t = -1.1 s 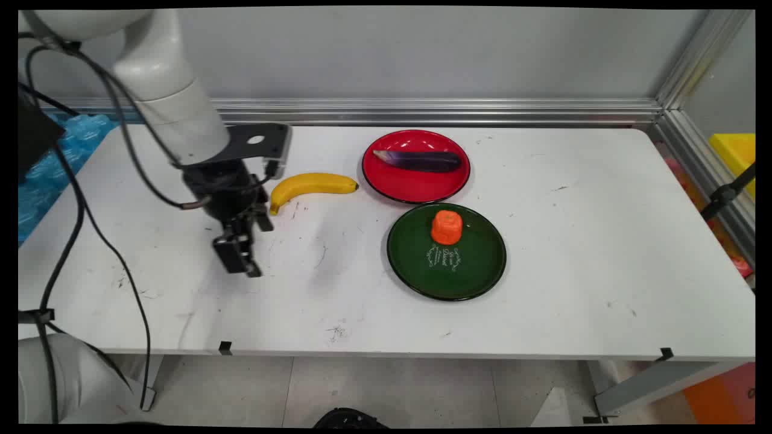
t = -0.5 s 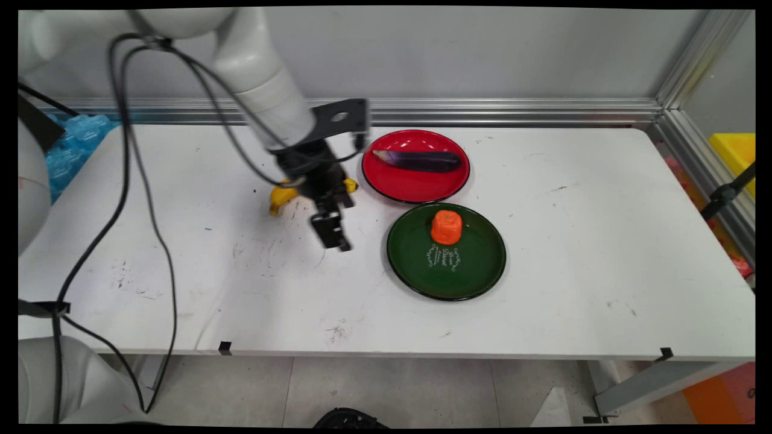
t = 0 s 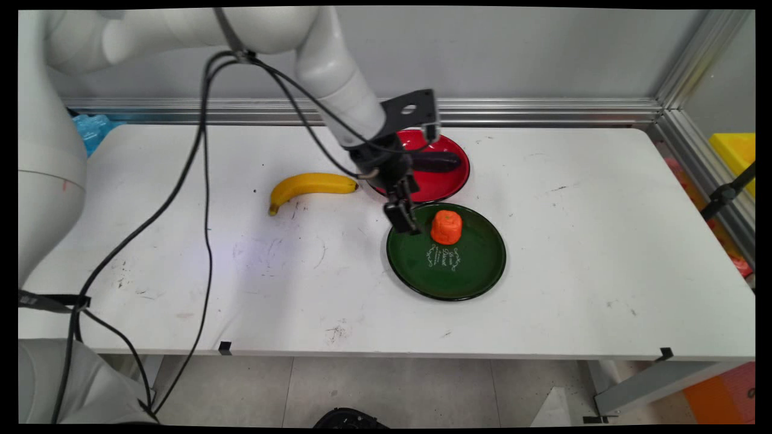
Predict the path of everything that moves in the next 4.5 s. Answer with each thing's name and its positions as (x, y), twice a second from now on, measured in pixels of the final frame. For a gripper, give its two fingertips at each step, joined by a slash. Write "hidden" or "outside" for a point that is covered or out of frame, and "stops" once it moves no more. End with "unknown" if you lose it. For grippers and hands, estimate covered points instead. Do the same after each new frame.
orange carrot piece: (446, 228) (446, 228) (446, 228) (446, 228) (447, 228) (451, 221) (448, 196) (432, 171) (418, 169) (414, 174)
robot gripper: (414, 231)/(414, 190) (437, 234)/(434, 194) (446, 237)/(443, 201) (447, 239)/(445, 208) (448, 239)/(447, 216) (452, 230)/(451, 211) (450, 206)/(448, 187) (433, 181)/(432, 163) (419, 179)/(419, 161) (415, 183)/(415, 165)

